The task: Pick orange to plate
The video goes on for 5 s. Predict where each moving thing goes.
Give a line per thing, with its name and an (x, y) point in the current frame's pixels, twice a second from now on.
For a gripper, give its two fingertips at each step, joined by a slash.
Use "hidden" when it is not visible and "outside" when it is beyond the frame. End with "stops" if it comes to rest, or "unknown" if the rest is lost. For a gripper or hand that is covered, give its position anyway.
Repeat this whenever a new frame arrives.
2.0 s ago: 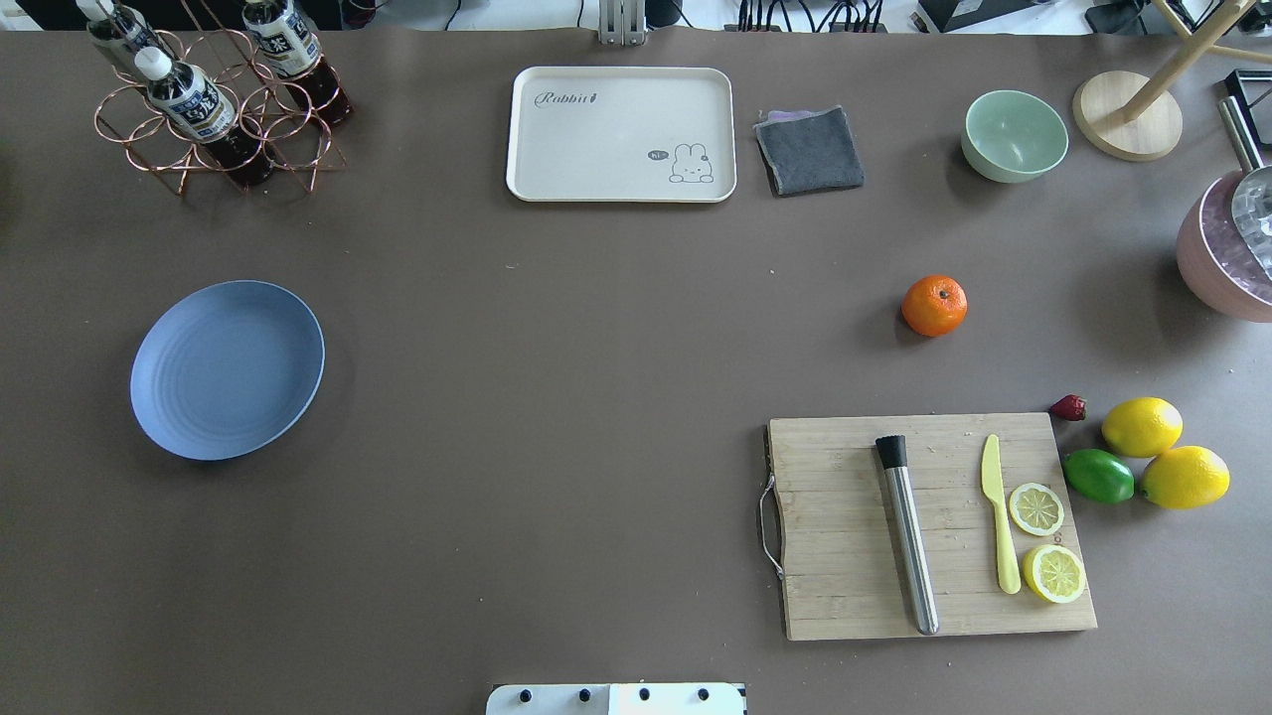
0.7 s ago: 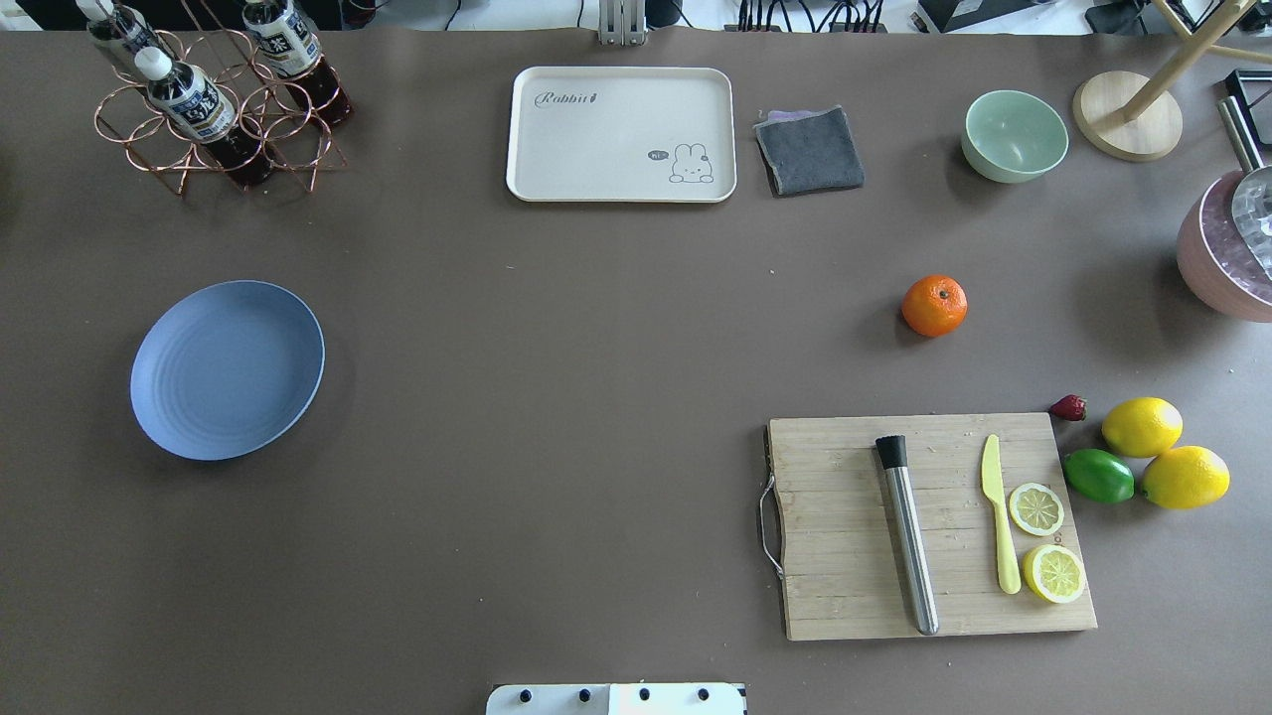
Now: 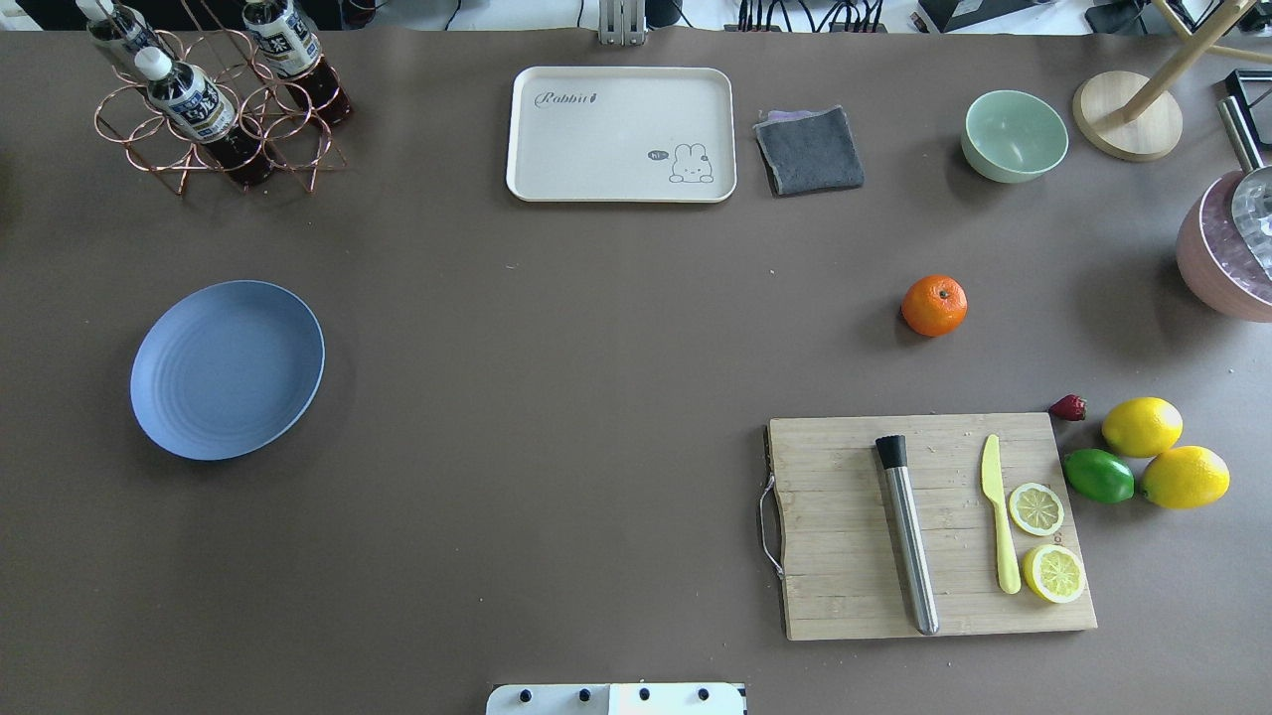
blue round plate: (227, 369) (227, 369) (227, 369) (227, 369) (239, 379) (287, 353) (440, 290) (561, 286) (596, 325) (631, 364) (640, 373)
robot's left gripper: outside outside (53, 309)/(113, 315) (111, 359)/(161, 364) (145, 373)/(168, 375) (198, 357)/(200, 357) (339, 299)/(341, 298) (516, 329)/(518, 328) (550, 379)/(553, 378) (520, 357)/(552, 353) (351, 265)/(422, 258)
robot's right gripper: outside outside (1219, 237)/outside (1209, 239)/outside (1207, 238)/outside (1206, 236)/outside (1205, 235)/outside (1202, 235)/outside (1198, 236)/outside (1168, 230)/(1248, 228) (1068, 220)/(1148, 220)

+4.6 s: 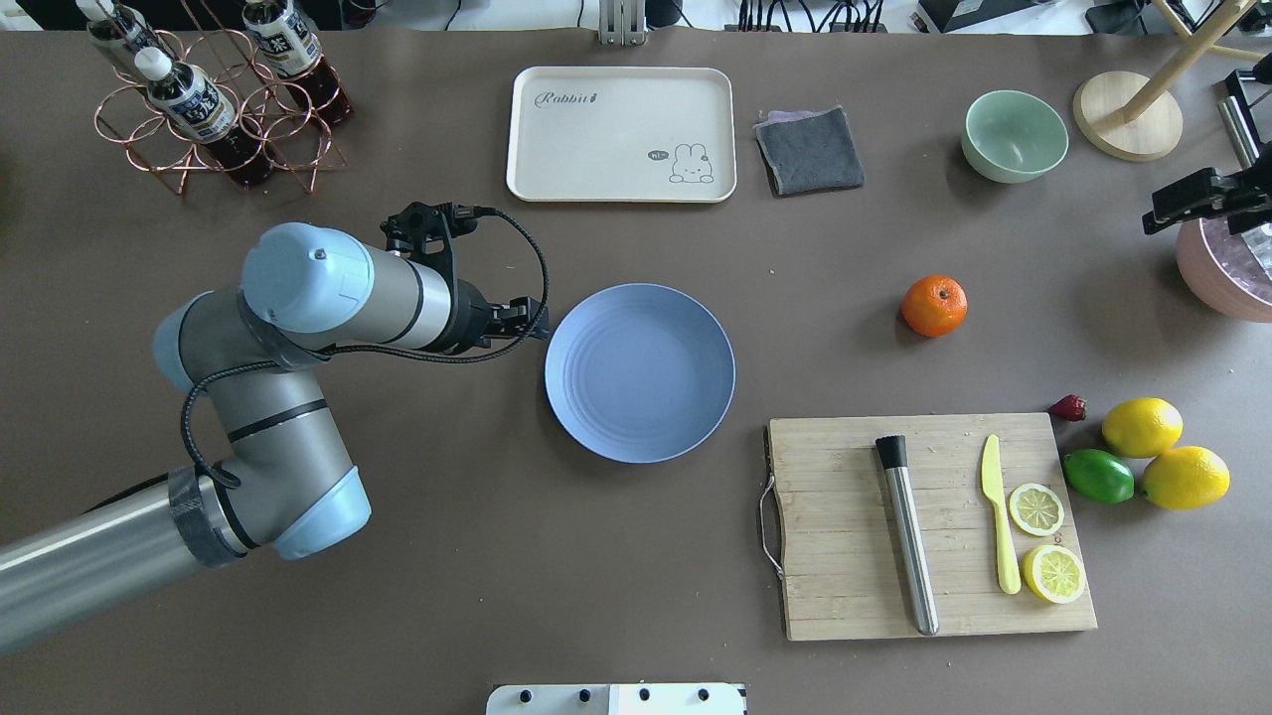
orange fruit: (934, 306) (934, 306) (934, 306) (934, 306) (920, 305) (849, 300) (777, 295) (713, 309) (656, 344) (632, 360) (632, 360)
robot's left gripper: (490, 338)/(540, 331) (291, 234)/(363, 228) (27, 171)/(102, 185) outside/(26, 219) outside/(23, 221) outside/(24, 220) outside/(24, 220) outside/(16, 231) outside/(6, 243) outside outside
robot's right gripper: (1149, 226)/(1229, 225) (1040, 220)/(1120, 222) (962, 234)/(1040, 238) (929, 267)/(1003, 271) (900, 292)/(971, 297) (894, 304)/(959, 308) (797, 289)/(854, 298) (651, 304)/(706, 321) (618, 345)/(671, 361) (597, 327)/(668, 348) (713, 213)/(791, 232)

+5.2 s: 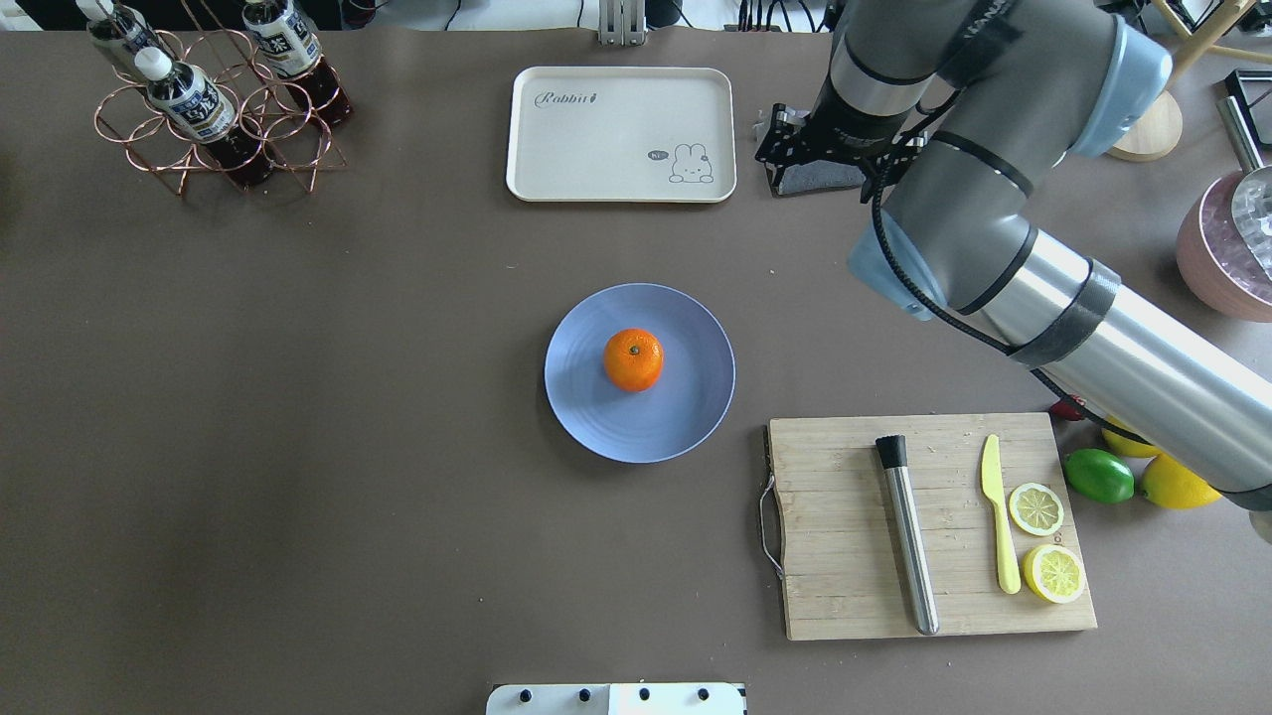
robot's right gripper: (779, 183)/(859, 197) (1041, 148)/(1124, 141) outside outside outside outside outside outside outside outside outside

